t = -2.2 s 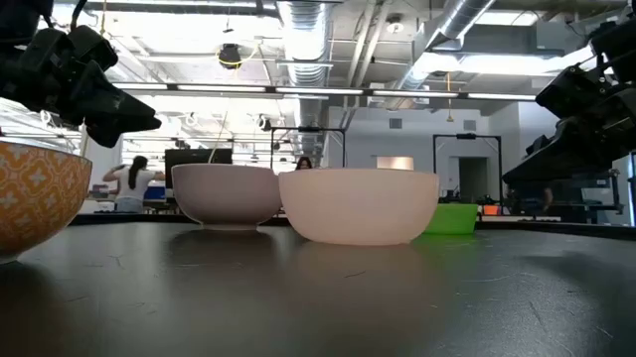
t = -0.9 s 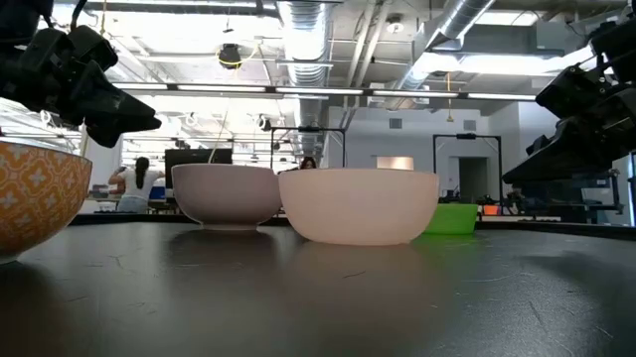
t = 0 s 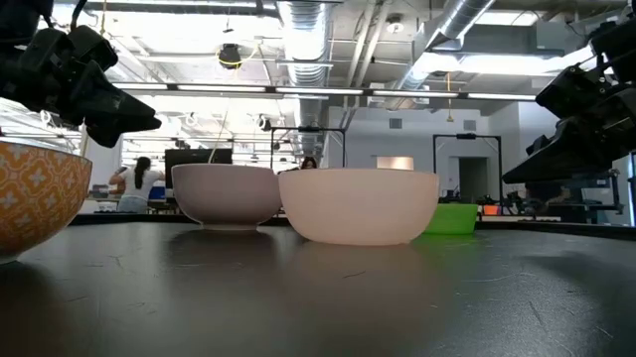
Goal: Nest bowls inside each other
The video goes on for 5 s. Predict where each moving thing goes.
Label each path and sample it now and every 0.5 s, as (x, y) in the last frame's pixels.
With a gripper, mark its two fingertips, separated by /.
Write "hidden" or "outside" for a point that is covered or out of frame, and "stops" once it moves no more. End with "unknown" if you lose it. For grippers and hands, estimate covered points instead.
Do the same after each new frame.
translucent pale pink bowl: (359, 205) (359, 205) (359, 205) (359, 205) (359, 205) (359, 205) (359, 205) (328, 183) (287, 152) (246, 121) (228, 142)
left gripper: (161, 124)/(155, 112) (163, 122)/(158, 108) (169, 84)/(163, 69) (167, 73)/(160, 60) (165, 87)/(157, 76) (166, 101)/(159, 91) (168, 111)/(161, 102) (167, 106)/(162, 97) (164, 95)/(161, 86) (162, 85)/(161, 74) (161, 81)/(160, 70)
right gripper: (503, 178)/(510, 183) (494, 167)/(500, 170) (469, 101)/(473, 87) (434, 78)/(433, 63) (391, 127)/(378, 118) (372, 179)/(363, 171) (371, 199)/(367, 194) (347, 181)/(346, 179) (314, 154)/(317, 156) (281, 127)/(287, 133) (264, 148)/(272, 154)

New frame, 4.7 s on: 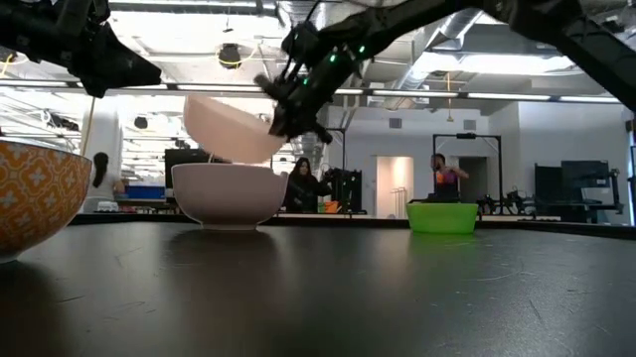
translucent pale pink bowl: (232, 130) (225, 153) (230, 169) (235, 171) (232, 182) (231, 185) (229, 180) stops
right gripper: (270, 134)/(277, 140) (259, 160)/(268, 166) (257, 166)/(266, 168) (257, 152)/(270, 156) (252, 140)/(262, 144) (265, 157)/(270, 158) (270, 150)/(274, 152) (307, 101)/(311, 103) outside outside outside

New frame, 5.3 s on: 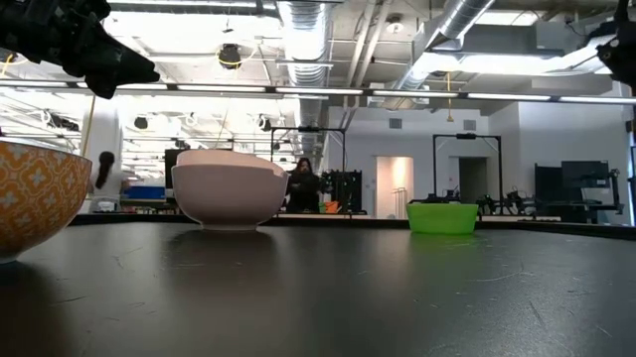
grey-beige bowl: hidden hidden (525, 155) (295, 85) (220, 103) (229, 114) (231, 134) (230, 160) (231, 177) (228, 181) (228, 181)
right gripper: outside outside outside (358, 82)/(366, 90) (270, 109)/(276, 117) (275, 114)/(281, 121) (274, 136)/(280, 143) (270, 152)/(279, 161) (274, 144)/(287, 154) (287, 131)/(303, 139) (324, 130)/(340, 130)

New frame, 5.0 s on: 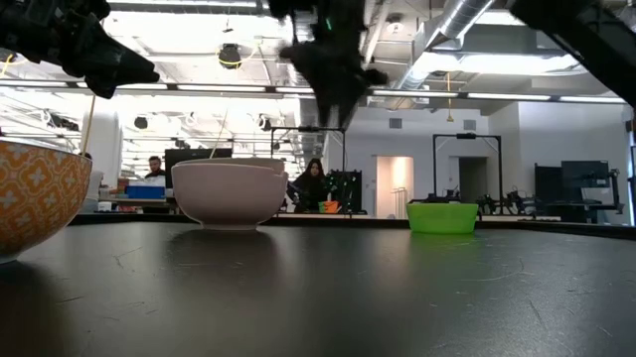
orange patterned bowl: (18, 200) (18, 200) (18, 200) (18, 200) (25, 188) (79, 172) (161, 159) (227, 150) (228, 162) (230, 172) hidden
left gripper: (159, 77)/(154, 65) (159, 80)/(155, 68) (159, 81)/(155, 69) (160, 82)/(156, 70) (161, 84)/(157, 72) (163, 85)/(159, 74) stops
right gripper: (324, 130)/(340, 130) (109, 20)/(145, 51) (66, 111)/(115, 133) (25, 143)/(85, 180) (46, 168)/(84, 192) (112, 160)/(133, 171) (190, 151)/(204, 160) (253, 147)/(261, 154) (255, 157)/(263, 164) (256, 168)/(264, 173) (250, 174)/(263, 178)

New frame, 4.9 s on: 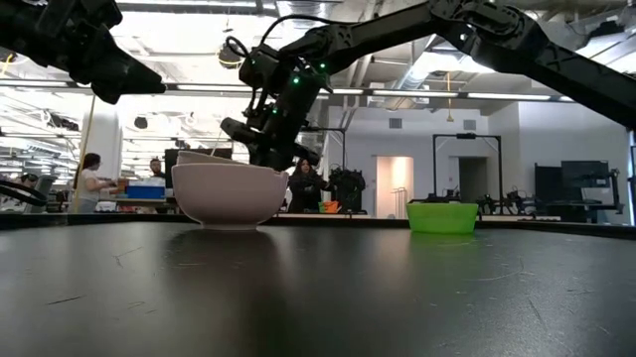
right gripper: (251, 175)/(261, 178) (231, 152)/(246, 159) (204, 146)/(219, 153) (180, 158)/(198, 165) (177, 146)/(189, 155) (179, 170)/(193, 174) (213, 166)/(224, 169) (241, 159)/(251, 161) (249, 135)/(259, 139) (355, 116)/(365, 118) (423, 136)/(434, 136)

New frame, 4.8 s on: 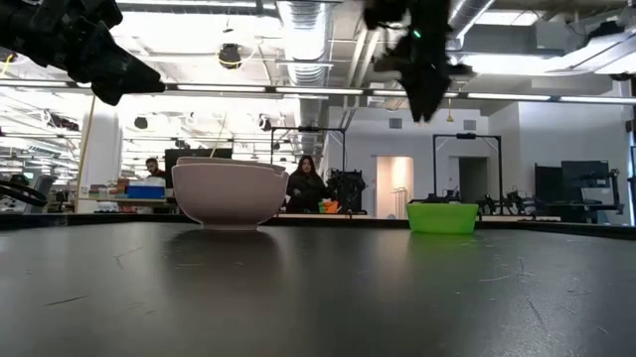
small green bowl: (442, 218) (442, 218) (442, 218) (440, 218) (374, 162) (283, 113) (231, 132) (236, 148) (239, 157) (236, 167) (235, 173)
left gripper: (165, 87)/(160, 76) (163, 91)/(158, 81) (162, 95)/(157, 85) (159, 84)/(153, 72) (161, 65)/(153, 52) (165, 57)/(154, 43) (164, 53)/(152, 39) (164, 54)/(153, 40) (164, 54)/(153, 40) (164, 55)/(153, 41) (165, 61)/(154, 48)
right gripper: (415, 122)/(426, 122) (433, 157)/(447, 158) (451, 191)/(467, 194) (464, 212)/(475, 214) (403, 157)/(409, 161) (314, 110)/(320, 116) (261, 127)/(267, 133) (266, 141)/(272, 146) (266, 142)/(273, 144) (265, 134)/(272, 134) (283, 92)/(291, 95)

